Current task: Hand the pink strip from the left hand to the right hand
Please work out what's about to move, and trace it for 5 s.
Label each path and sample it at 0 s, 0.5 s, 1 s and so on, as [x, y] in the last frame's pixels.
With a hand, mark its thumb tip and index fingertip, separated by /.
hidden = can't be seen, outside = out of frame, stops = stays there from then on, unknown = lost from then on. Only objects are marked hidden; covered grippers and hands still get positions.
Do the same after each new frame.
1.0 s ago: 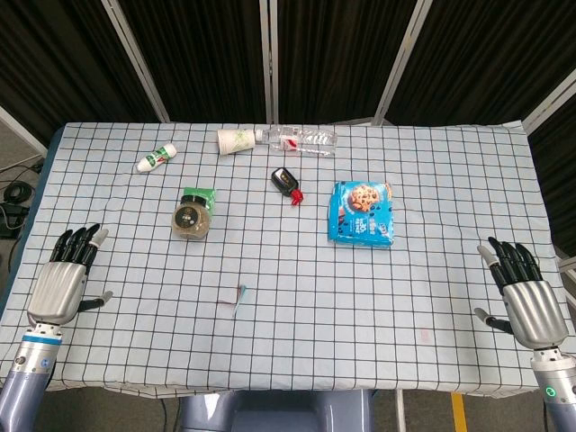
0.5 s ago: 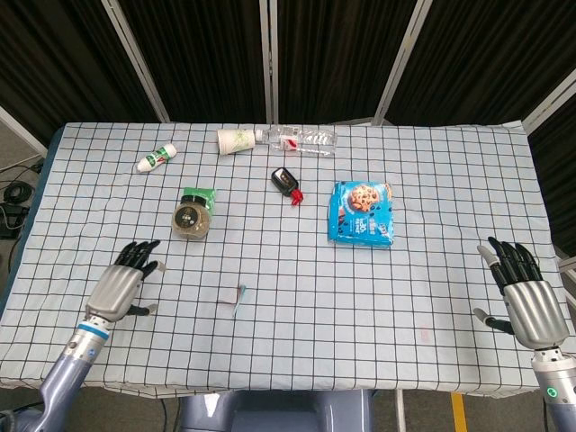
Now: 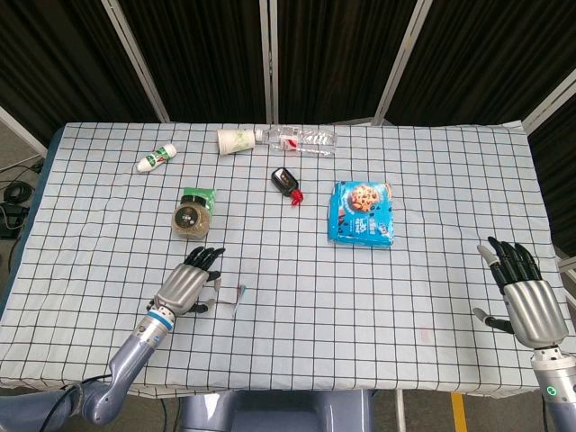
pink paper strip: [239, 300] [239, 300] [239, 300] [239, 300] [234, 299] [264, 261] [290, 243] [307, 231] [315, 227] stops
pink paper strip: [229, 301] [229, 301] [229, 301] [230, 297] [230, 290] [259, 253] [284, 235] [301, 223] [308, 220] stops
left robot hand: [213, 301]/[218, 288] [219, 305]/[221, 296] [222, 301]/[224, 298] [224, 301]/[226, 298] [227, 287]/[229, 283] [255, 250]/[256, 247] [279, 231]/[281, 227] [296, 218]/[298, 214] [303, 217]/[305, 213] stops
right robot hand: [473, 310]/[479, 247] [476, 308]/[481, 245] [474, 309]/[481, 246] [476, 308]/[482, 245] [470, 311]/[475, 247] [427, 298]/[424, 240] [386, 275]/[383, 237] [344, 261]/[345, 228] [330, 252]/[334, 222] [320, 248]/[324, 221] [320, 242]/[322, 227]

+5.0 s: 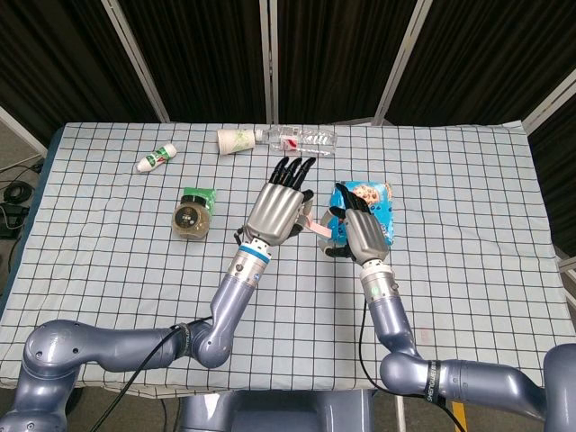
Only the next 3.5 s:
pink paper strip: [316, 229] [319, 229] [320, 229] [320, 230] [323, 227] [334, 241] [347, 262] [353, 282]
pink paper strip: [308, 220] [308, 220] [304, 215] [303, 215] [298, 211] [285, 204] [255, 213] [230, 228]
left robot hand: [303, 217]/[305, 213] [303, 216]/[304, 212] [301, 213]/[301, 209] [300, 212]/[300, 208] [293, 210]/[294, 206] [278, 206]/[279, 201] [246, 222]/[252, 201] [219, 247]/[231, 202]
right robot hand: [320, 242]/[322, 227] [322, 239]/[324, 232] [322, 239]/[323, 234] [321, 240]/[322, 235] [327, 242]/[329, 236] [342, 248]/[343, 241] [361, 267]/[357, 249] [370, 291]/[361, 256]

